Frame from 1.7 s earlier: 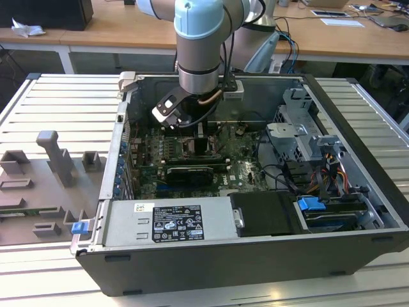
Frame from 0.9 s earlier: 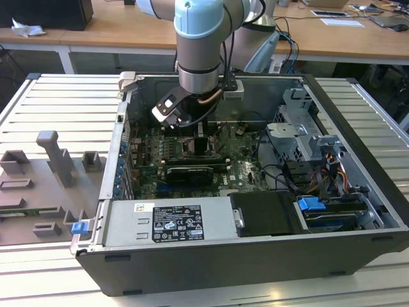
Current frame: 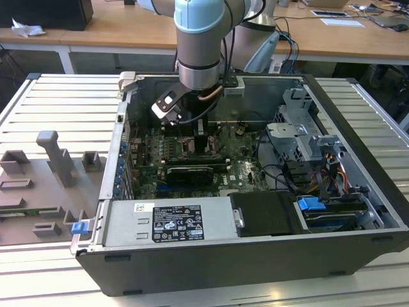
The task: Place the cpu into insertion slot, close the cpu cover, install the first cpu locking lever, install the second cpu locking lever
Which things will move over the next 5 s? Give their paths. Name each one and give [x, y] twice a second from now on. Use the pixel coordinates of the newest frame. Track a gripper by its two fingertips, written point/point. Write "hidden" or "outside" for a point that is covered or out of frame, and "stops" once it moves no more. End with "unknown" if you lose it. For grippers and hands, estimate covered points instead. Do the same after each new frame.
gripper: [200, 154]/[199, 139] [200, 150]/[199, 142] [199, 146]/[199, 146] [199, 146]/[199, 146] [199, 145]/[199, 145] [199, 143]/[199, 143] [201, 142]/[201, 142] [202, 140]/[202, 140] [202, 138]/[202, 138] [202, 135]/[202, 135] [202, 132]/[202, 132]

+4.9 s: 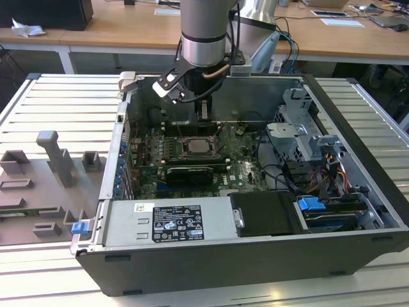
gripper: [202, 133]/[202, 133] [203, 132]/[203, 132] [203, 128]/[203, 128] [209, 126]/[209, 125] [211, 126]/[211, 125] [211, 126]/[211, 125] [214, 126]/[214, 126] [221, 126]/[221, 126] [223, 126]/[222, 126] [224, 126]/[224, 126] [229, 126]/[229, 126]

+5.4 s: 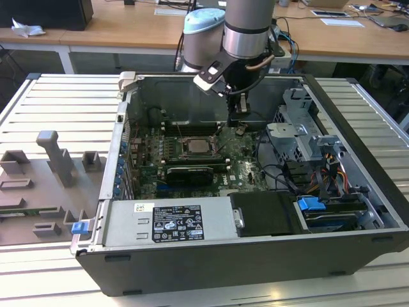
gripper: [232, 127]/[232, 126] [234, 127]/[234, 126] [237, 127]/[236, 127] [239, 129]/[239, 129] [237, 132]/[237, 132] [236, 132]/[236, 132] [235, 132]/[235, 132] [234, 132]/[234, 132] [231, 132]/[231, 132] [225, 132]/[225, 132] [221, 132]/[221, 132]

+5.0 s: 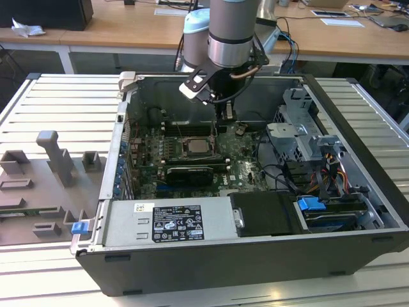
metal CPU socket cover: [212, 135] [200, 145] stops
gripper: [221, 132]/[221, 132] [217, 132]/[217, 132] [214, 133]/[214, 132] [211, 133]/[211, 133] [205, 134]/[205, 133] [201, 137]/[201, 137] [200, 138]/[200, 138] stops

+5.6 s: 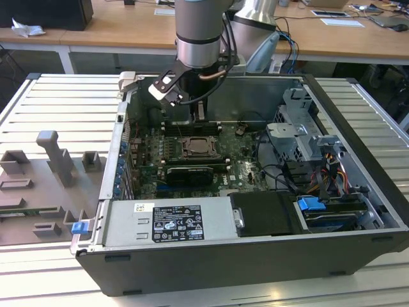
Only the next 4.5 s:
gripper: [197, 133]/[197, 133] [198, 129]/[198, 129] [198, 120]/[198, 120] [198, 116]/[198, 116] [198, 116]/[198, 116] stops

